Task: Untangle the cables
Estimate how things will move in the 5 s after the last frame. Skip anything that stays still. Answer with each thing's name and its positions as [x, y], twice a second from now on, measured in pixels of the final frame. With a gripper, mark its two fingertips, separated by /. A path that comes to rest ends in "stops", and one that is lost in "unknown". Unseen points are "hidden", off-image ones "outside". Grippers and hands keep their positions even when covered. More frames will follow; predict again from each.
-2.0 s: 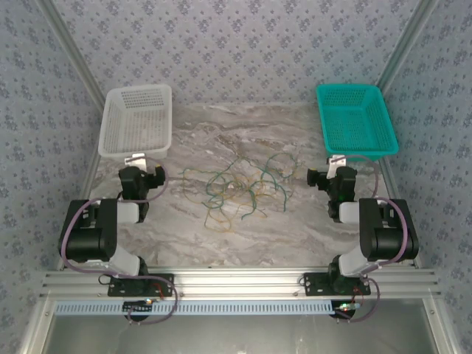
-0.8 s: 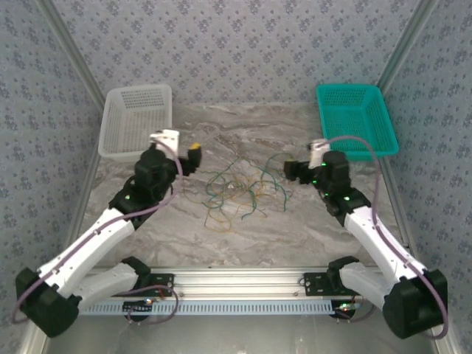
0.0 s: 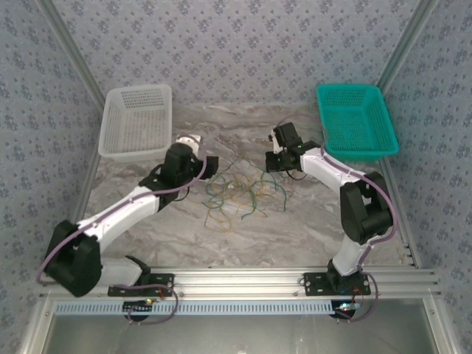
green cable: [279, 166] [279, 166] [279, 166] [279, 166] [279, 166] [279, 161] [276, 149] [261, 143] [240, 143] [226, 143] [218, 142]
yellow cable: [283, 170] [283, 170] [283, 170] [283, 170] [283, 170] [283, 167] [280, 160] [269, 157] [251, 159] [239, 158] [234, 156]
robot's left gripper: [193, 155]/[214, 158] [186, 166]/[207, 169] [185, 173]/[206, 175] [186, 170]/[208, 173] [189, 170]/[210, 174] [189, 170]/[210, 174] [192, 162]/[213, 166] [211, 152]/[224, 161] [227, 150]/[239, 161] [237, 153]/[237, 153] [217, 145]/[218, 145]
robot's right gripper: [271, 164]/[271, 164] [270, 169]/[282, 168] [270, 168]/[271, 168] [269, 153]/[282, 149] [270, 171]/[278, 167] [277, 165]/[278, 165] [277, 142]/[278, 142] [260, 142]/[261, 142] [233, 145]/[234, 145] [233, 143]/[233, 143] [246, 145]/[263, 142]

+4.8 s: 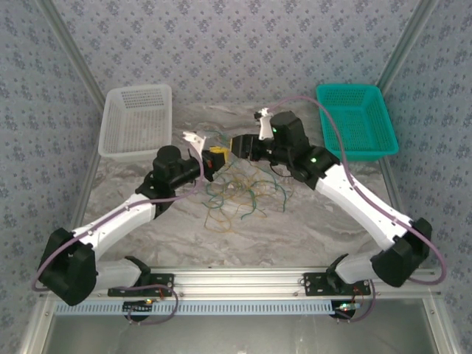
green cable: [220, 142] [216, 141] [211, 140] [200, 140] [184, 143] [185, 150] [163, 155] [131, 151] [131, 136] [128, 123] [138, 129]
yellow cable: [235, 156] [233, 154] [229, 153] [226, 154] [233, 153] [258, 152] [297, 148] [334, 141] [327, 141] [305, 149] [305, 148]
robot's left gripper: [227, 151]/[227, 151] [215, 141]/[215, 141] [216, 140]/[216, 140] [209, 144]/[209, 144] [187, 141]/[187, 141] [170, 152]/[170, 152] [141, 152]/[141, 152] [129, 154]/[129, 154] [122, 123]/[122, 123] [123, 109]/[123, 109] [130, 101]/[134, 98]
robot's right gripper: [232, 143]/[243, 143] [249, 172]/[263, 162] [226, 181]/[237, 167] [234, 161]/[234, 160] [254, 152]/[254, 151] [287, 145]/[287, 144] [316, 147]/[317, 147] [347, 134]/[347, 134] [331, 135]/[331, 135] [314, 139]/[315, 139] [311, 139]/[312, 139]

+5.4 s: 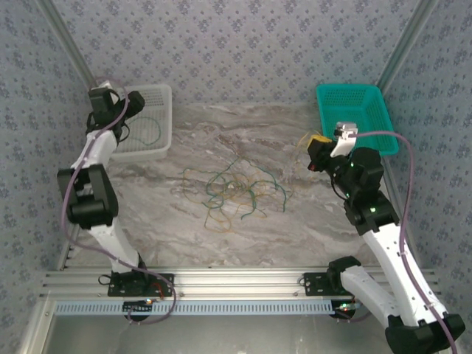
yellow cable: [306, 148] [335, 127] [355, 113] [360, 112] [353, 130] [347, 129] hidden [347, 129] stops
green cable: [237, 173] [237, 173] [237, 173] [237, 173] [237, 173] [237, 173] [237, 173] [237, 173] [238, 171] [240, 162] [242, 148]
yellow cable: [237, 177] [237, 177] [237, 177] [237, 177] [237, 177] [237, 177] [237, 177] [237, 177] [238, 176] [238, 170] [237, 159]
robot's left gripper: [121, 107]/[138, 97] [190, 142]/[210, 145] [228, 172]/[247, 178] [226, 170]/[245, 176] [228, 174]/[246, 180] [211, 163]/[230, 165] [187, 166]/[207, 165] [218, 163]/[233, 168] [225, 162]/[233, 165] [233, 155]/[233, 155] [229, 140]/[229, 140]
robot's right gripper: [312, 138]/[312, 138] [352, 114]/[353, 114] [381, 85]/[381, 85] [394, 87]/[395, 87] [364, 109]/[364, 109] [352, 110]/[364, 119] [271, 154]/[285, 152] [273, 179]/[287, 173] [283, 180]/[298, 174] stops

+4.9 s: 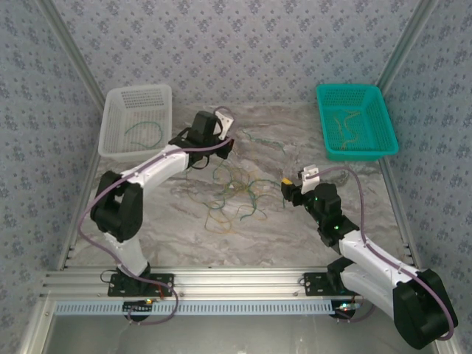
green cable: [242, 150] [240, 142] [238, 135] [238, 127] [240, 132] [238, 151] [238, 156] [238, 156] [236, 151] [235, 148] [235, 147]
yellow cable: [237, 161] [237, 154] [236, 147] [235, 140] [236, 143] [237, 157] [239, 159] [242, 157] [245, 153] [249, 154] [253, 155]
robot's left gripper: [231, 143]/[231, 143] [224, 139]/[224, 139] [220, 124]/[220, 124] [221, 123]/[221, 123] [219, 131]/[219, 131] [220, 150]/[220, 150] [225, 155]/[225, 155] [224, 158]/[224, 158] [208, 153]/[215, 156] [196, 153]/[210, 157] [202, 152]/[215, 164]
robot's right gripper: [284, 179]/[300, 174] [285, 179]/[300, 174] [284, 179]/[300, 174] [284, 179]/[299, 175] [283, 173]/[298, 167] [267, 174]/[282, 164] [254, 163]/[269, 152] [250, 144]/[252, 142] [254, 134]/[255, 133] [261, 125]/[262, 125] [259, 130]/[259, 130]

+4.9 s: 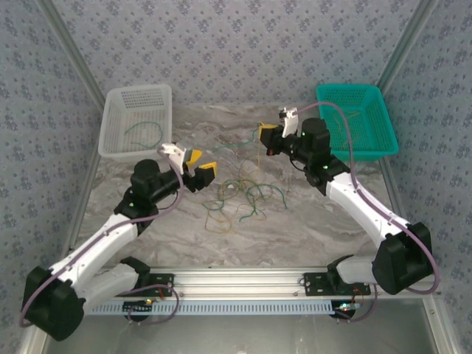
green cable: [234, 145] [240, 155] [241, 150] [233, 140] [229, 132] [217, 129] [216, 129] [188, 128] [158, 121] [144, 110] [143, 118]
yellow cable: [253, 154] [251, 156] [251, 156] [256, 149] [274, 143] [285, 144] [291, 141] [305, 152] [310, 157] stops
robot's left gripper: [202, 153]/[216, 163] [213, 130]/[233, 149] [236, 144]/[244, 153] [213, 146]/[214, 146] [190, 143]/[190, 144] [170, 144]/[171, 144] [169, 144]/[170, 144] [165, 146]/[166, 146] [160, 144]/[160, 144] [134, 131]/[135, 131] [135, 131]/[135, 131]
robot's right gripper: [259, 129]/[260, 129] [254, 133]/[255, 133] [255, 132]/[255, 132] [269, 128]/[270, 127] [286, 128]/[286, 128] [303, 126]/[304, 126] [314, 127]/[314, 127] [338, 129]/[338, 130] [340, 131]/[340, 131] [338, 134]/[339, 134] [338, 134]/[339, 135]

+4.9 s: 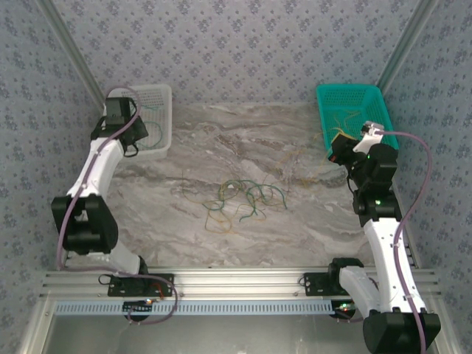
green cable: [142, 116] [144, 128] [144, 128] [143, 127] [142, 125] stops
yellow cable: [309, 157] [309, 157] [309, 157] [309, 157] [308, 157] [303, 154] [283, 146] [263, 144] [253, 145] [253, 142] [255, 140]
robot's left gripper: [134, 130]/[134, 130] [140, 132]/[141, 131] [143, 139]/[143, 139] [144, 141]/[144, 141] [138, 138]/[147, 137] [127, 108]/[140, 106] [194, 131]/[214, 142] [226, 129]/[242, 150] [244, 126]/[255, 149] [252, 137]/[259, 158] [258, 139]/[265, 160]
robot's right gripper: [338, 134]/[339, 135] [338, 135]/[339, 135] [338, 135]/[338, 135] [338, 136]/[339, 136] [337, 136]/[338, 136] [331, 136]/[332, 136] [298, 121]/[299, 121] [261, 115]/[261, 115] [247, 117]/[247, 117] [264, 107]/[265, 106] [257, 107]/[258, 107]

